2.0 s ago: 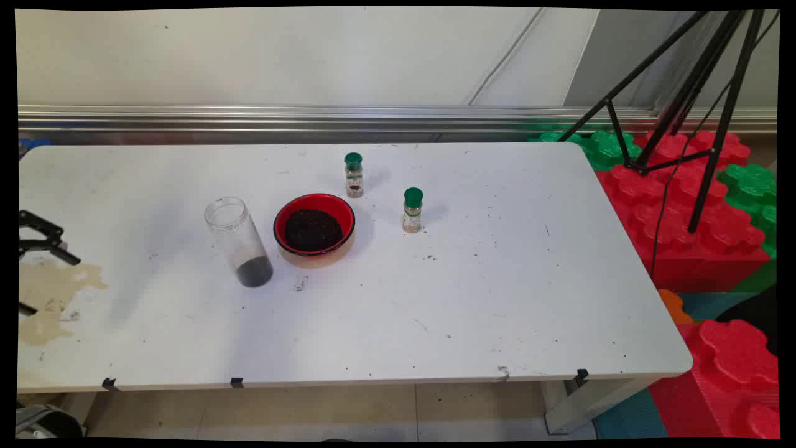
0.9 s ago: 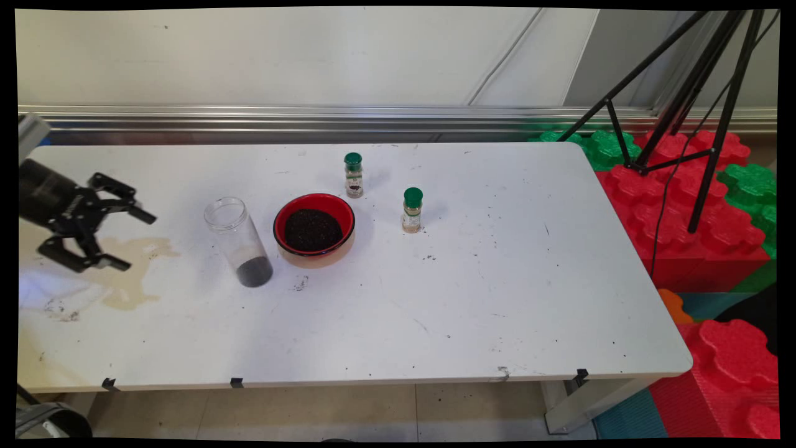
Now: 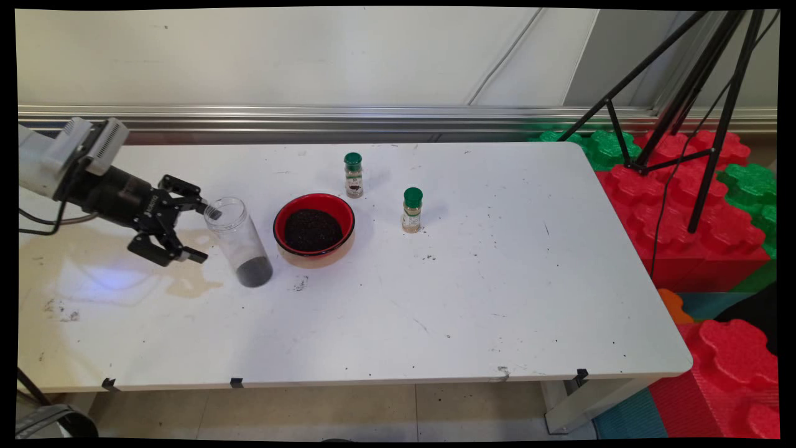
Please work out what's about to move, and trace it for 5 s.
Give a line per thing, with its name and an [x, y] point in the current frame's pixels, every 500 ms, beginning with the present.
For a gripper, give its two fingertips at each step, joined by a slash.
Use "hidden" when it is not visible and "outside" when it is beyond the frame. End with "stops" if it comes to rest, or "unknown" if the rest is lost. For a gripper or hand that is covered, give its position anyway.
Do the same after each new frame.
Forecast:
clear plastic jar: [239, 243] [239, 243] [239, 243] [239, 243] [239, 243] [239, 243] [239, 242] [240, 242] [238, 237] [232, 219] [233, 190]
black two-finger gripper: [220, 215]/[206, 259] [233, 222]/[222, 265] [238, 228]/[230, 269] [242, 232]/[235, 273] [248, 238]/[240, 277] [252, 238]/[245, 278] [257, 237]/[251, 273] [260, 239]/[255, 265] [260, 235]/[254, 261] [254, 219]/[249, 245] [255, 190]/[251, 217]

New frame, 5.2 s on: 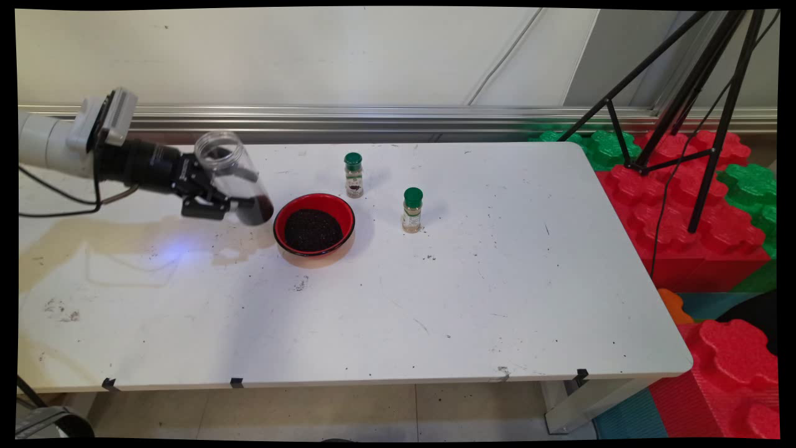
clear plastic jar: [234, 178] [247, 157] [261, 149] [272, 147] [279, 152] [287, 152] [289, 154] [291, 155] stops
black two-finger gripper: [256, 177]/[252, 204] [268, 156]/[266, 186] [280, 146]/[275, 177] [289, 140]/[285, 171] [298, 138]/[292, 171] [308, 139]/[299, 168] [310, 140]/[301, 166] [311, 141]/[302, 164] [311, 141]/[303, 163] [313, 142]/[305, 162] [318, 143]/[309, 160]

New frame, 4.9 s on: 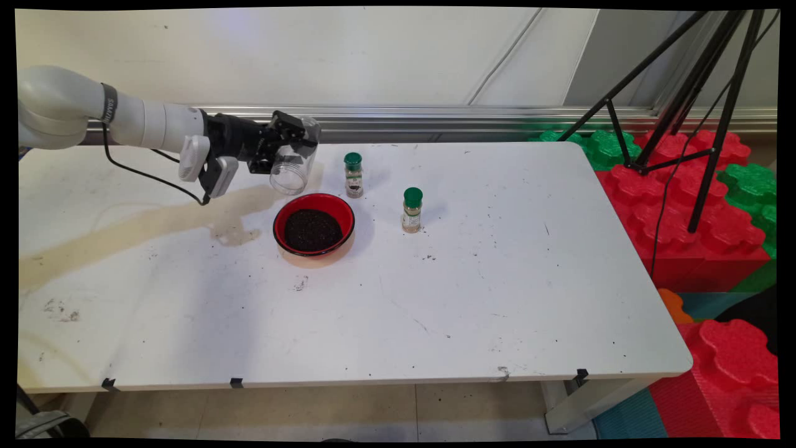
black two-finger gripper: [317, 143]/[308, 161] [321, 143]/[312, 159] [324, 146]/[316, 158] [328, 146]/[320, 155] [331, 147]/[323, 154] [332, 150]/[324, 154] [332, 152]/[325, 155] stops

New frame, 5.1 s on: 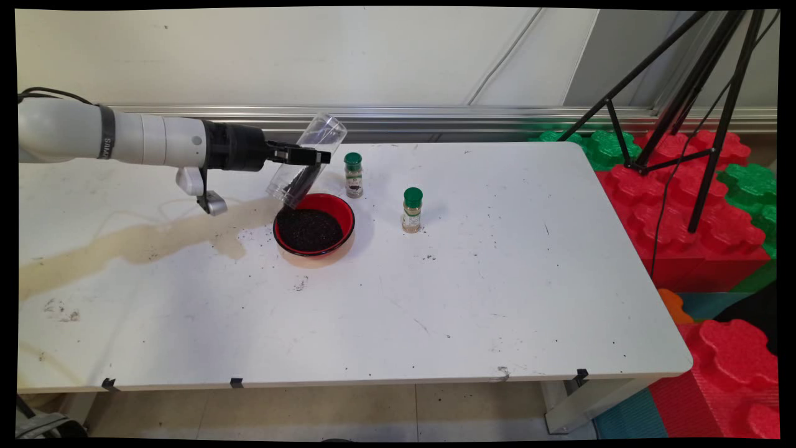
clear plastic jar: [307, 161] [312, 161] [318, 161] [322, 158] [325, 156] [327, 155] [330, 153] [333, 151] [336, 148] [335, 145] [335, 142]
black two-finger gripper: [331, 158]/[325, 157] [337, 158]/[330, 156] [342, 157]/[335, 156] [346, 156]/[339, 153] [349, 155]/[341, 150] [351, 155]/[343, 149] [354, 155]/[345, 147] [358, 152]/[347, 143] [361, 149]/[350, 139] [361, 146]/[349, 136] [361, 142]/[349, 132]

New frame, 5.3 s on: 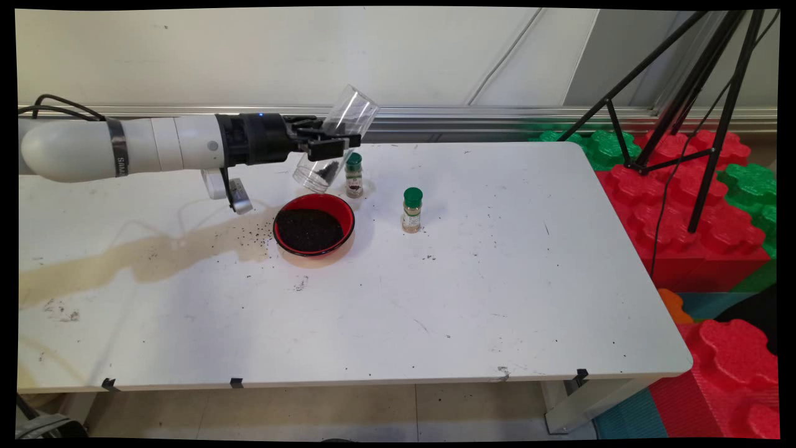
clear plastic jar: [335, 139] [335, 137] [335, 134] [335, 131] [336, 126] [334, 119] [332, 115] [331, 119] [330, 124] [322, 127] [312, 133]
black two-finger gripper: [361, 139]/[348, 129] [360, 137]/[348, 127] [359, 134]/[347, 124] [359, 131]/[347, 121] [359, 126]/[347, 116] [358, 117]/[344, 108] [356, 113]/[342, 104] [355, 116]/[342, 109] [354, 121]/[342, 116] [347, 119]/[336, 122] [335, 121]/[327, 132]

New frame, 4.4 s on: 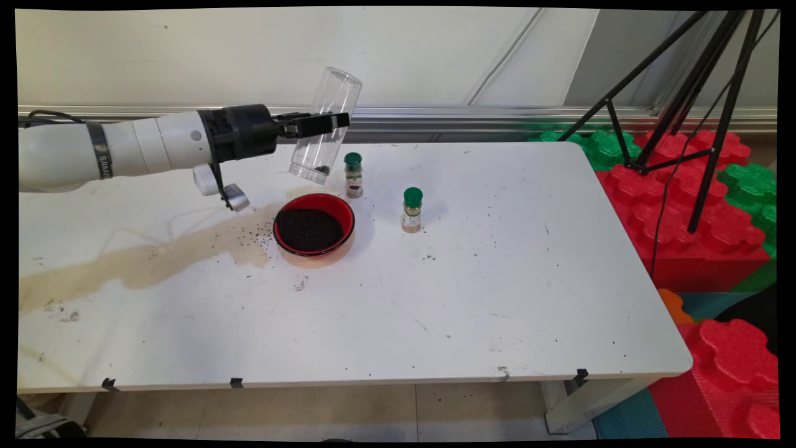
clear plastic jar: [325, 126] [314, 131] [302, 141] [294, 145] [289, 149] [286, 149] [284, 148] [281, 137] [278, 128] stops
black two-finger gripper: [350, 119]/[338, 121] [338, 120]/[329, 129] [326, 124]/[318, 142] [317, 126]/[310, 151] [309, 128]/[304, 158] [305, 127]/[301, 160] [300, 126]/[298, 160] [298, 122]/[296, 157] stops

